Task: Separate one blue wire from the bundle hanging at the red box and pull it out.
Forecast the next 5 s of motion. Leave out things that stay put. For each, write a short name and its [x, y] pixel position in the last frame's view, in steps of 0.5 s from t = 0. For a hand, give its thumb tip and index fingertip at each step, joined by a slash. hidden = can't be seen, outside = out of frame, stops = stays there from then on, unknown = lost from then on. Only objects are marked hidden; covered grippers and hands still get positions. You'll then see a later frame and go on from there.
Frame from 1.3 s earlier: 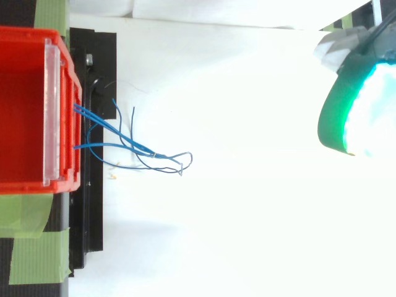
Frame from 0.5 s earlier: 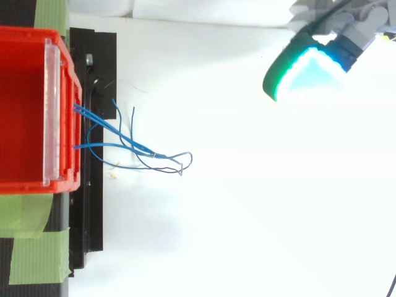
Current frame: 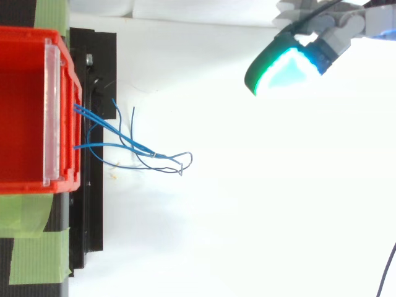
five-fingered robot hand: [395, 179]/[260, 96] [359, 161]/[242, 85] [323, 142]/[225, 75] [287, 123]/[207, 64] [251, 137]/[178, 80] [215, 151]/[150, 96] [184, 168]/[129, 121] [174, 182]/[124, 142] [169, 190]/[122, 153] [159, 195]/[119, 160] [149, 200]/[116, 168]

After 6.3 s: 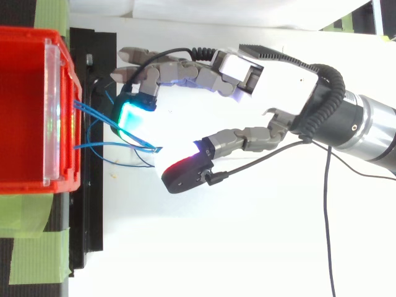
blue wire: [144, 142] [144, 143] [144, 143] [144, 143] [145, 148] [145, 152] [145, 157] [153, 167] [161, 176] [168, 182] [175, 187]
blue wire: [137, 140] [138, 141] [138, 141] [138, 142] [139, 147] [139, 152] [140, 157] [148, 167] [156, 177] [162, 183] [169, 189]
blue wire: [136, 148] [136, 149] [136, 149] [136, 149] [137, 153] [139, 157] [140, 161] [147, 171] [154, 181] [162, 188] [170, 195]
five-fingered robot hand: [158, 171]/[124, 140] [156, 171]/[127, 145] [153, 171]/[130, 150] [150, 171]/[132, 155] [152, 176]/[133, 162] [153, 182]/[134, 169] [154, 187]/[136, 175] [161, 192]/[143, 188] [169, 197]/[151, 200] [171, 204]/[155, 206] [173, 211]/[158, 211]

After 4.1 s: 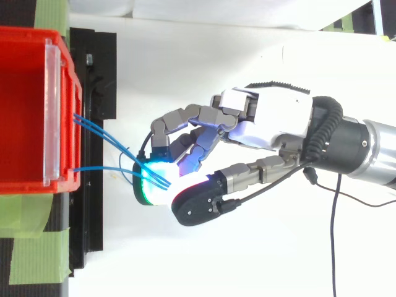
blue wire: [162, 178] [169, 183] [176, 188] [182, 190] [184, 187] [192, 177] [199, 167] stops
blue wire: [157, 179] [164, 184] [170, 190] [176, 192] [179, 191] [186, 181] [193, 171] [194, 170] [194, 171] [195, 181] [194, 180]
blue wire: [156, 183] [164, 189] [172, 196] [178, 200] [182, 198] [189, 188] [197, 178] [198, 178] [198, 180] stops
five-fingered robot hand: [170, 198]/[153, 203] [172, 205]/[155, 207] [173, 212]/[158, 212] [176, 216]/[161, 211] [181, 215]/[165, 205] [191, 203]/[176, 189] [201, 191]/[187, 173] [203, 189]/[189, 171] [204, 191]/[189, 173] [208, 199]/[189, 173] [208, 203]/[189, 174]

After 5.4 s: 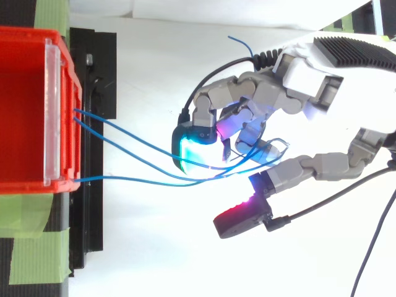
blue wire: [198, 164] [198, 162] [198, 160] [199, 159] [200, 158] [201, 155] [202, 150] [203, 147] [204, 146] stops
blue wire: [194, 177] [193, 174] [192, 173] [187, 171] [182, 170] [175, 164] [163, 151] [159, 147] stops
blue wire: [198, 183] [197, 183] [197, 183] [198, 183] [198, 182] [199, 180] [200, 175] [201, 172] [201, 171] stops
five-fingered robot hand: [210, 209]/[189, 174] [209, 202]/[192, 174] [207, 198]/[195, 174] [210, 198]/[197, 174] [214, 198]/[200, 175] [217, 197]/[203, 173] [221, 196]/[208, 168] [221, 191]/[210, 165] [219, 185]/[210, 163] [218, 177]/[210, 160] [218, 179]/[212, 159]

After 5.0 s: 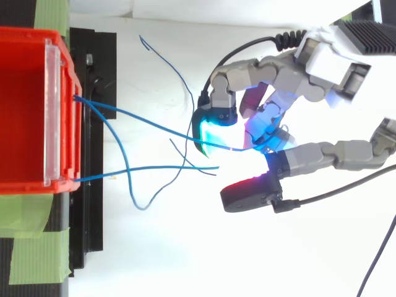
blue wire: [204, 143] [204, 143] [204, 143] [204, 144] [204, 146] [204, 148] [204, 150] [204, 152] [197, 149] [188, 148] [190, 147]
blue wire: [161, 148] [161, 148] [161, 148] [161, 148] [162, 148] [162, 148] [162, 148] [163, 148] [156, 147] [148, 143] [151, 142]
blue wire: [201, 168] [201, 168] [201, 167] [201, 166] [200, 165] [200, 165] [200, 164] [200, 165] [194, 165] [179, 172] [159, 179]
five-fingered robot hand: [218, 179]/[212, 159] [220, 178]/[212, 159] [217, 173]/[212, 159] [215, 169]/[212, 159] [215, 171]/[212, 158] [215, 173]/[212, 158] stops

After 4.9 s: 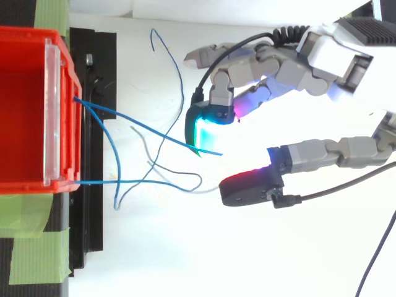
blue wire: [189, 147] [193, 148] [197, 151] [203, 152] [201, 136] [200, 131] stops
blue wire: [150, 142] [153, 141] [155, 140] [156, 142] [158, 135] stops
blue wire: [160, 179] [155, 178] [145, 178] [127, 180] [124, 179] stops
five-fingered robot hand: [217, 173]/[205, 158] [222, 174]/[213, 161] [231, 182]/[224, 171] [243, 187]/[236, 180] [238, 177]/[227, 172] [235, 173]/[223, 168] stops

